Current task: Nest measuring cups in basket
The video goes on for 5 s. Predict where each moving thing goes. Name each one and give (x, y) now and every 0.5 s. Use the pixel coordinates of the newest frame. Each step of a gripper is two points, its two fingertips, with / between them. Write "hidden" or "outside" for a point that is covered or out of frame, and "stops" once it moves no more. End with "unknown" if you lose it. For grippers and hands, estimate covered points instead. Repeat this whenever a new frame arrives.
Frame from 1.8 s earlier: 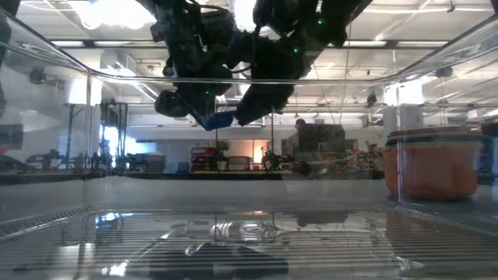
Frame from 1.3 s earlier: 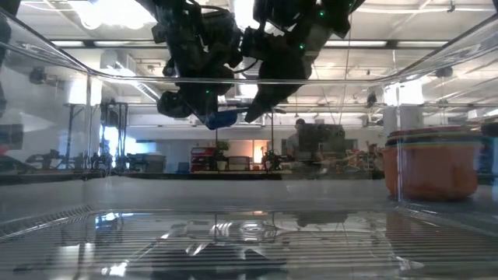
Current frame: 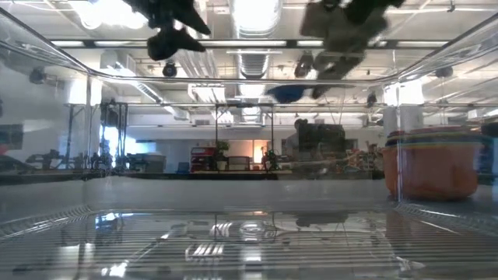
small blue measuring cup: (295, 93) (351, 109) (408, 125) (430, 132) (429, 133) (429, 134) (429, 134) (429, 134) (422, 134) (405, 135) (397, 134)
stack of colorful measuring cups with orange base: (431, 164) (431, 164) (431, 164) (431, 164) (431, 164) (431, 164) (431, 164) (430, 164) (424, 164) (407, 164) (401, 162)
robot's left gripper: (204, 51)/(209, 36) (182, 46)/(184, 28) (186, 51)/(188, 33) (186, 41)/(188, 23) (185, 41)/(187, 22) (185, 41)/(187, 22) (185, 41)/(187, 22) (185, 41)/(187, 23) (185, 42)/(187, 24) (185, 42)/(187, 24) (185, 46)/(187, 28)
robot's right gripper: (316, 92)/(312, 97) (441, 85)/(420, 94) (471, 119)/(437, 127) (474, 116)/(434, 126) (476, 115)/(427, 129) (481, 114)/(423, 131) (486, 144)/(426, 153) (492, 173)/(431, 174) (473, 165)/(433, 167) (460, 162)/(436, 163) (452, 154)/(431, 156)

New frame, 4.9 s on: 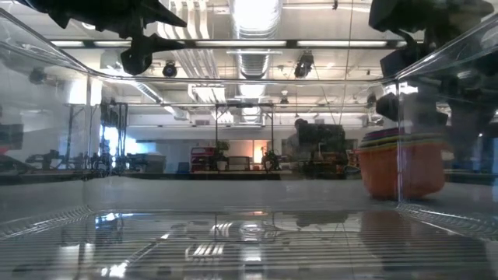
small blue measuring cup: (399, 135) (390, 132) (373, 120) hidden hidden hidden hidden hidden hidden (261, 93) (261, 93)
stack of colorful measuring cups with orange base: (402, 163) (395, 161) (357, 122) (303, 59) (254, 15) (231, 40) (207, 66) (201, 91) (217, 120) (232, 148) (232, 148)
robot's left gripper: (185, 46)/(187, 28) (185, 46)/(187, 28) (185, 47)/(187, 29) (188, 52)/(190, 35) (185, 43)/(186, 25) (175, 46)/(175, 30) (177, 43)/(179, 25) stops
robot's right gripper: (455, 158)/(434, 159) (450, 150)/(430, 152) (424, 130)/(408, 135) (361, 55)/(351, 65) (309, 7)/(298, 24) outside/(287, 16) (302, 76)/(286, 95) (321, 108)/(297, 120) (324, 110)/(287, 129) (342, 38)/(304, 68) (325, 11)/(298, 38)

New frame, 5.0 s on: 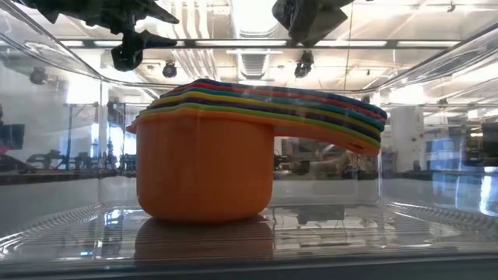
robot's left gripper: (177, 43)/(179, 25) outside outside (112, 21)/(112, 21) (129, 40)/(129, 40) (135, 74)/(135, 74) (133, 70)/(133, 70) (134, 73)/(134, 73) stops
robot's right gripper: (325, 11)/(298, 38) outside (304, 3)/(304, 4) (334, 39)/(334, 39) (354, 84)/(354, 84) (355, 102)/(355, 102) (364, 129)/(364, 129) (356, 104)/(356, 104) (355, 88)/(355, 88) (359, 84)/(359, 84) (360, 94)/(360, 94)

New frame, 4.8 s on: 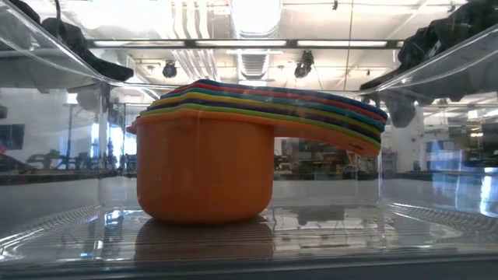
robot's right gripper: (360, 92)/(360, 92) (360, 94)/(360, 94) (360, 94)/(360, 94) (360, 94)/(360, 94) (360, 94)/(360, 94) (360, 94)/(360, 94) (360, 94)/(360, 94) (362, 88)/(362, 88) (382, 81)/(382, 81) (391, 87)/(391, 87) (390, 89)/(390, 89)

